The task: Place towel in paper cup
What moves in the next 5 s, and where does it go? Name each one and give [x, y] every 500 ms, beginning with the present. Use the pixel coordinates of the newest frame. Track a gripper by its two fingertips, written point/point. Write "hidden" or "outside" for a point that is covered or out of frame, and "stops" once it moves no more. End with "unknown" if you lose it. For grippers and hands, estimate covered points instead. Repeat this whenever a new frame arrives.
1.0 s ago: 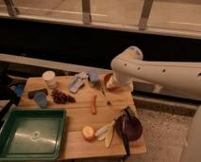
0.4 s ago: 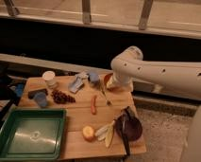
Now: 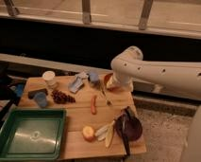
robot's right gripper: [111, 86]/[133, 89] [111, 86]/[133, 89] [111, 86]/[133, 89] [104, 81]/[126, 82] [82, 76]/[104, 77] [82, 76]/[103, 77] [75, 80]/[94, 80] [62, 82]/[81, 82] [60, 82]/[79, 82] [60, 79]/[79, 80] [59, 80]/[76, 80]

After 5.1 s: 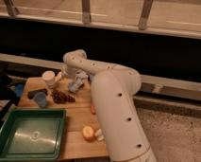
crumpled light blue towel: [78, 83] [77, 83] [76, 83] [75, 83] [68, 80] [56, 72] [39, 67] [34, 70] [41, 70] [47, 73] [50, 74]
robot's right gripper: [59, 80]/[76, 80] [62, 83]/[79, 83] [69, 86]/[76, 86] [72, 86]/[73, 86] [67, 78]/[68, 78] [58, 69]/[60, 69] [40, 65]/[42, 64] [34, 68]/[36, 68] [42, 69]/[43, 68] [48, 71]/[49, 71] [44, 75]/[56, 73]

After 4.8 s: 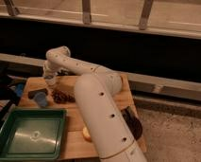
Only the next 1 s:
robot's right gripper: [47, 74]/[53, 73] [42, 76]/[58, 73] [40, 73]/[57, 70]

